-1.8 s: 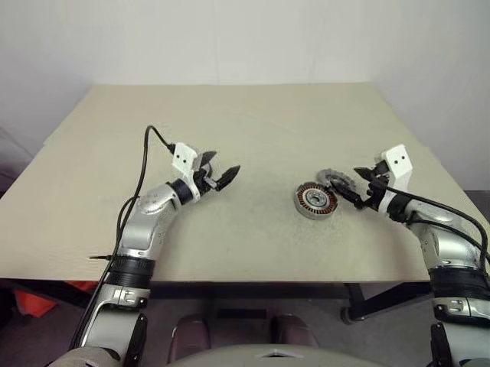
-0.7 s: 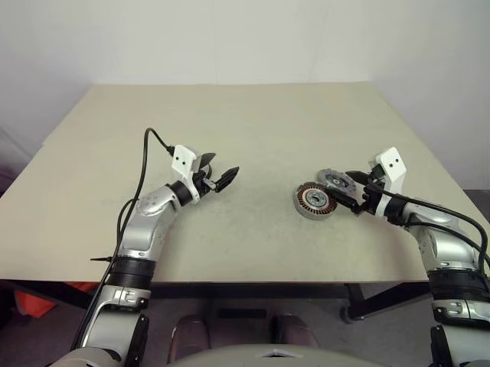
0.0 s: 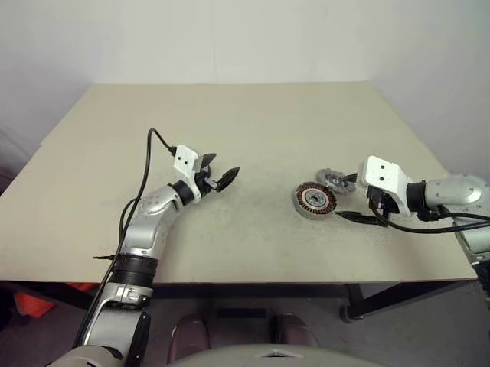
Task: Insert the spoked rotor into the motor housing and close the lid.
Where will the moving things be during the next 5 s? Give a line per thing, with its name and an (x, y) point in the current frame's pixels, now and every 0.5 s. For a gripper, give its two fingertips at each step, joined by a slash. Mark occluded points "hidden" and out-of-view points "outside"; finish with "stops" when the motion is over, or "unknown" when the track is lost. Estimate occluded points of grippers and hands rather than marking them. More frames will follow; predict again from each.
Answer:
motor housing with copper coils: (315, 201) (315, 201) (317, 201) (318, 201) (313, 199) (301, 195) (289, 191) (275, 195) stops
round grey lid: (336, 181) (336, 181) (338, 181) (338, 181) (332, 180) (317, 176) (301, 172) (288, 172) (285, 172) (288, 173) (291, 174)
left gripper: (217, 154)/(240, 167) (215, 157)/(238, 170) (213, 158)/(236, 171) (211, 159)/(234, 172) (209, 160)/(233, 172) (208, 161)/(232, 173) (207, 161)/(231, 174) (206, 161)/(230, 172) (207, 161)/(231, 172) (212, 161)/(236, 173) (218, 160)/(240, 174)
right gripper: (335, 213)/(341, 178) (336, 227)/(328, 190) (330, 227)/(320, 193) (327, 230)/(316, 197) (318, 224)/(311, 197) (306, 217)/(300, 193) (293, 210)/(289, 189) (281, 218)/(275, 193) (278, 204)/(273, 172) (318, 185)/(331, 164) (360, 187)/(390, 178)

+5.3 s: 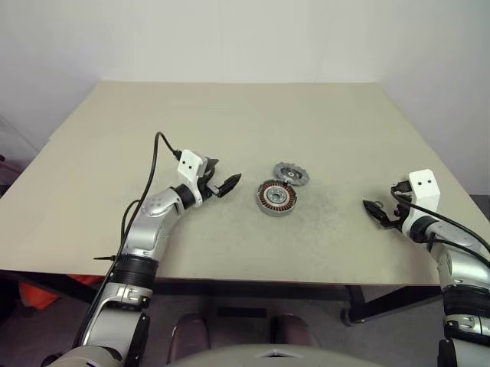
small metal gear: (378, 205) hidden hidden (376, 209) (334, 204) (266, 200) (273, 197) stops
right gripper: (363, 200)/(393, 190) (371, 201)/(382, 200) (372, 204)/(381, 202) (372, 207)/(378, 205) (330, 203)/(336, 200) (262, 200)/(267, 195) (269, 198)/(274, 193) (271, 198)/(278, 191) (273, 199)/(284, 188) (276, 193)/(284, 186) (278, 191)/(284, 188)

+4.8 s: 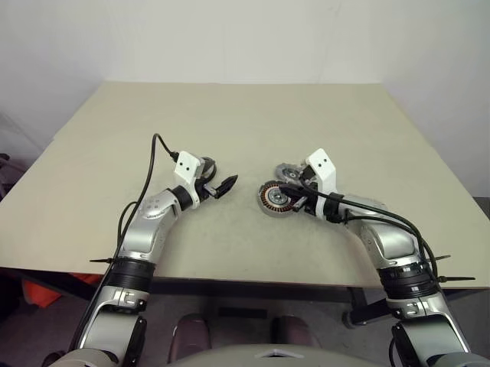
spoked rotor: (202, 170) (202, 170) (201, 171) (201, 171) (207, 170) (211, 170) (210, 170) (212, 169) (246, 160) (277, 168) (283, 188)
left gripper: (215, 161)/(237, 175) (214, 161)/(237, 175) (196, 159)/(217, 166) (192, 164)/(202, 164) (202, 168)/(204, 163) (206, 166)/(208, 160) (205, 170)/(206, 164) (206, 171)/(207, 166) (236, 162)/(237, 158) (265, 169)/(267, 164) (272, 187)/(274, 182)
right gripper: (278, 188)/(284, 184) (278, 196)/(283, 193) (287, 174)/(292, 170) (293, 163)/(298, 160) (296, 161)/(302, 159) (298, 161)/(303, 158) (299, 160)/(304, 158) (307, 157)/(312, 154) (356, 155)/(362, 154) (387, 159)/(393, 158) (389, 160)/(394, 159)

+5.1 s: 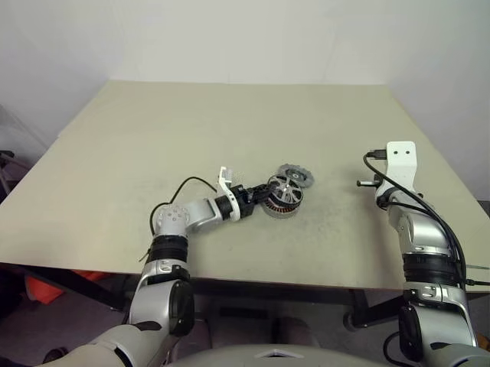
round grey lid: (296, 176) (296, 176) (299, 182) (299, 180) (299, 180) (299, 180) (299, 180) (299, 180) (299, 180) (302, 180) (313, 181)
spoked rotor: (285, 192) (284, 194) (279, 196) (277, 199) (277, 199) (277, 199) (279, 199) (279, 199) (278, 198) (278, 197) (277, 189)
left gripper: (273, 190)/(276, 185) (275, 191)/(278, 185) (263, 190)/(267, 180) (251, 187)/(259, 179) (233, 177)/(244, 175) (217, 171)/(230, 173) (218, 171)/(231, 174) (220, 177)/(234, 180) (219, 178)/(232, 182) stops
right gripper: (389, 160)/(394, 159) (390, 159)/(396, 158) (390, 159)/(396, 158) (336, 156)/(341, 154) (303, 176)/(308, 173) (278, 191)/(283, 188) (292, 187)/(295, 183) (309, 206)/(310, 202) (299, 208)/(300, 204) (293, 209)/(293, 204) (289, 204)/(289, 200)

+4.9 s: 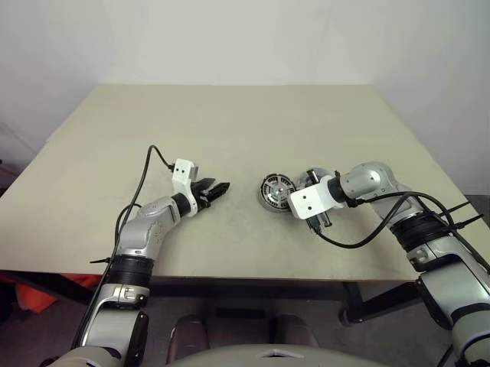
motor housing with copper coils: (277, 193) (271, 188) (262, 190) (262, 191) stops
round grey lid: (314, 180) (309, 185) (300, 190) (299, 192) (301, 192) (302, 193) (302, 193) (303, 190) (294, 182) (266, 182) (266, 184)
spoked rotor: (279, 190) (272, 186) (262, 187) stops
right gripper: (291, 205)/(291, 200) (280, 201)/(279, 196) (266, 201)/(266, 195) (287, 177)/(295, 172) (315, 161)/(322, 161) (312, 203)/(309, 196) (314, 218)/(302, 198) (310, 202)/(301, 179) (298, 175)/(288, 158) (272, 152)/(271, 141) (268, 165)/(284, 152)

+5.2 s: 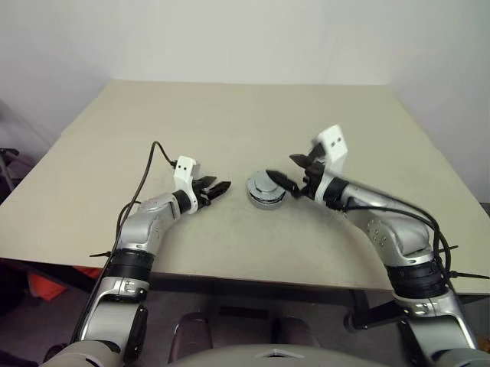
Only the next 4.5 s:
left gripper: (217, 177)/(231, 182) (214, 175)/(229, 180) (212, 177)/(227, 181) (212, 177)/(227, 182) (212, 177)/(227, 182) (211, 178)/(226, 182) (211, 179)/(225, 183) (214, 179)/(228, 183) (230, 180)/(241, 182) (247, 182)/(255, 182)
right gripper: (266, 170)/(289, 156) (259, 187)/(279, 167) (254, 188)/(276, 171) (255, 188)/(274, 172) (256, 188)/(273, 172) (257, 190)/(274, 174) (258, 192)/(275, 176) stops

